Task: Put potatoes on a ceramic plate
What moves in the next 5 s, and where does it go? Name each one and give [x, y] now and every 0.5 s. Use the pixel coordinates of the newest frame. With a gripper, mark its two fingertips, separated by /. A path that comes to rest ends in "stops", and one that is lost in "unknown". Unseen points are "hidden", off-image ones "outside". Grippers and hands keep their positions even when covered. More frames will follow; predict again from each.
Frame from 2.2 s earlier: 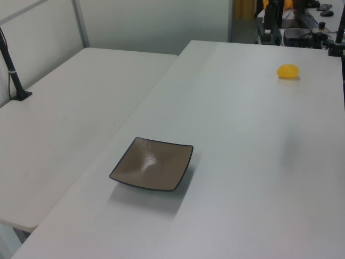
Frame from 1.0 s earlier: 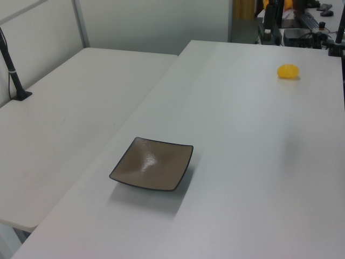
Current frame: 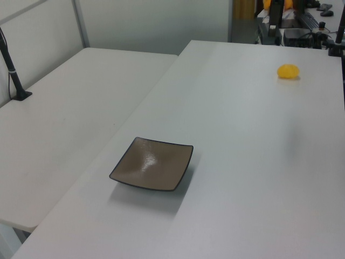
yellow potato: [288, 71] [288, 71] [288, 71] [288, 71] [288, 71] [288, 71] [288, 71] [288, 71] [287, 71] [285, 66] [283, 47]
gripper: [273, 29]/[271, 37] [282, 21]/[279, 29] [293, 15]/[290, 22] [293, 21]/[292, 29] [290, 35]/[291, 44] [289, 49]/[289, 59] [288, 59]/[289, 69] [289, 63]/[290, 74] [290, 70]/[291, 78] [288, 66]/[290, 73] [282, 46]/[284, 53]

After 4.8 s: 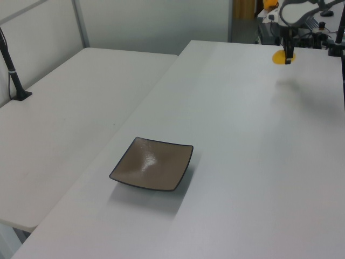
yellow potato: [284, 57] [282, 35] [270, 32] [236, 50] [200, 78] [174, 112] [162, 141] [155, 159] [153, 161] stops
gripper: [286, 56]/[288, 64] [283, 37]/[286, 44] [277, 31]/[277, 37] [252, 49]/[249, 55] [204, 84]/[197, 89] [179, 117]/[172, 123] [166, 146]/[160, 154] [163, 156]/[156, 167] [162, 139]/[154, 153] [203, 85]/[193, 96] [260, 39]/[249, 47]

